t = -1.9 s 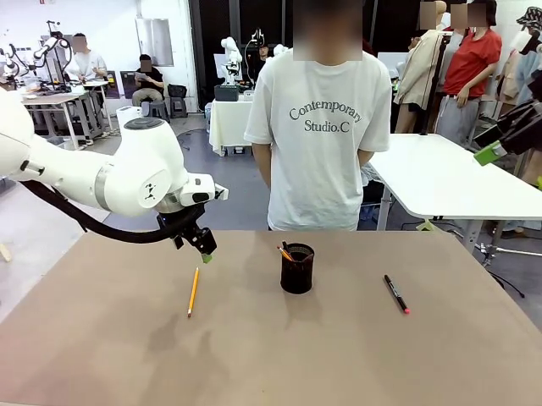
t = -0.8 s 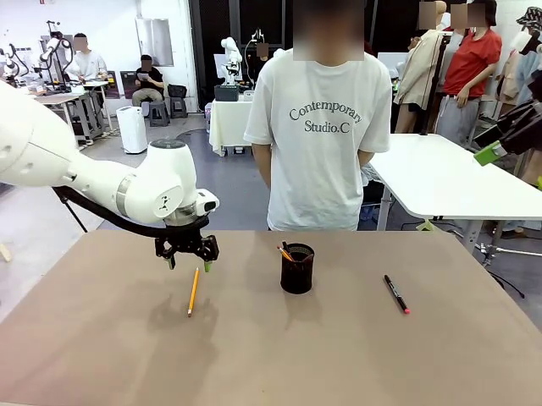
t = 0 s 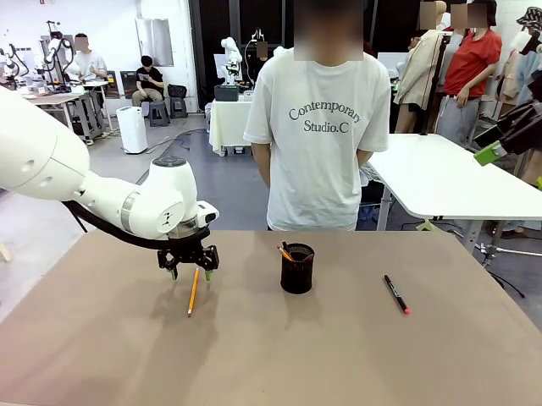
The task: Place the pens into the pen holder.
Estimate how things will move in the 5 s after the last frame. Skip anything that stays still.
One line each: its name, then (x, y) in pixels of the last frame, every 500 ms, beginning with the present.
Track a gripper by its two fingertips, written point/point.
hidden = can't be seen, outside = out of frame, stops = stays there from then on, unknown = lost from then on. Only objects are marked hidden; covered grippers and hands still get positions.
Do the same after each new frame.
yellow pencil: (193, 293) (193, 293) (190, 292) (195, 280) (212, 254) (225, 240) (227, 239) (239, 212) (259, 190) (273, 177) (278, 175)
robot's left gripper: (208, 278)/(176, 276) (201, 281)/(184, 280) (194, 281)/(191, 281) (202, 271)/(200, 271) (219, 237)/(217, 237) (237, 223)/(236, 223) (236, 225)/(234, 224) (250, 197)/(248, 197) (259, 170)/(258, 169) (281, 160)/(281, 158) (282, 160)/(281, 158)

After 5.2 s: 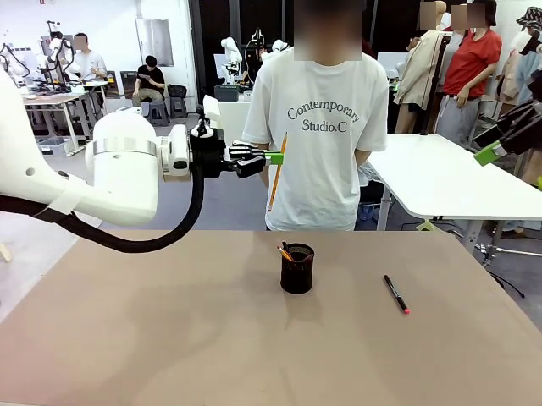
yellow pencil: (279, 172) (290, 181) (305, 196) (302, 206) (304, 223) (306, 239) (308, 255) stops
robot's left gripper: (282, 159)/(282, 158) (293, 169)/(292, 168) (304, 184)/(304, 183) (301, 195)/(301, 194) (298, 212)/(298, 211) (298, 218)/(297, 209) (295, 221)/(292, 203) (295, 223)/(292, 204) (294, 223)/(292, 204) (276, 204)/(275, 186) (248, 193)/(250, 176)

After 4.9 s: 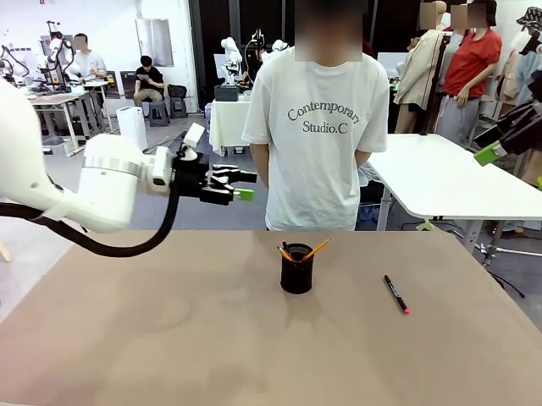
robot's left gripper: (255, 196)/(258, 178) (215, 179)/(216, 162) (185, 175)/(189, 158) (160, 173)/(162, 159) stops
robot's right gripper: (479, 146)/(478, 160) (479, 146)/(478, 160) (479, 146)/(478, 160) (479, 146)/(478, 160) (479, 146)/(478, 160) (479, 146)/(478, 160) (479, 146)/(478, 160) (479, 146)/(478, 160) (463, 164)/(460, 178) (432, 213)/(416, 228) (440, 238)/(416, 252)

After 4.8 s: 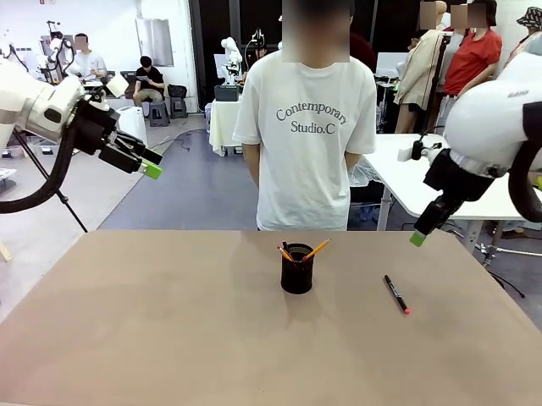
black marker with red ends: (396, 294) (396, 294) (396, 294) (396, 294) (396, 294) (396, 294) (396, 294) (396, 294) (396, 294) (398, 294) (383, 276)
robot's right gripper: (437, 228)/(416, 243) (441, 249)/(414, 261) (440, 246)/(414, 258) (423, 254)/(392, 263) (411, 271)/(378, 277) (408, 277)/(375, 280) (409, 279)/(376, 282) (409, 282)/(378, 284) (401, 282)/(384, 283) (395, 281)/(391, 281) (386, 276)/(382, 276)

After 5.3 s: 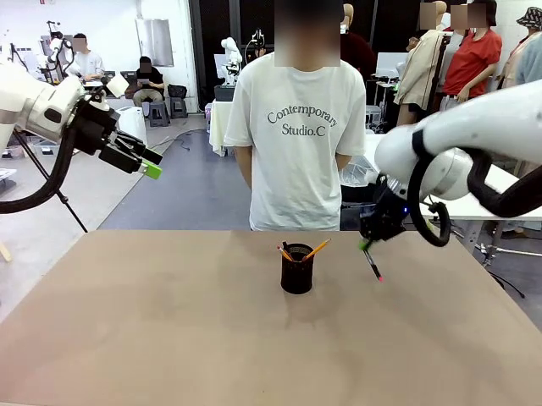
black marker with red ends: (371, 261) (360, 222) (366, 200) (358, 195) (350, 189) (327, 195) (301, 219) (298, 236) (298, 242) (298, 243) (298, 252)
robot's right gripper: (368, 249)/(364, 249) (352, 203)/(350, 201) (360, 178)/(360, 177) (362, 177)/(362, 177) (358, 171)/(358, 170) (327, 170)/(328, 171) (298, 198)/(298, 201) (294, 217)/(294, 219) (295, 222)/(295, 224) stops

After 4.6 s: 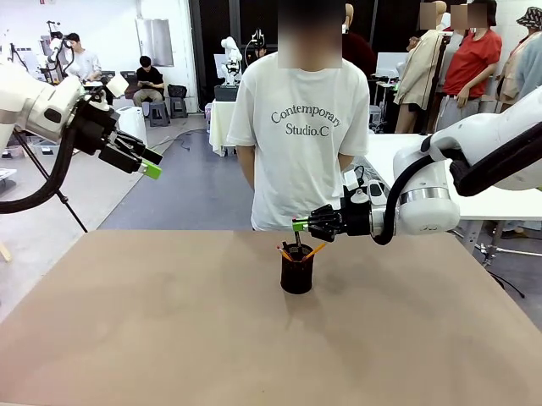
black marker with red ends: (298, 243) (297, 254) (297, 259) stops
robot's right gripper: (295, 222)/(295, 225) (297, 219)/(296, 229) (302, 216)/(301, 233) (303, 215)/(302, 234) (303, 216)/(302, 234) (323, 208)/(326, 225) (369, 188)/(374, 206) (405, 183)/(411, 197) (422, 166)/(426, 178) stops

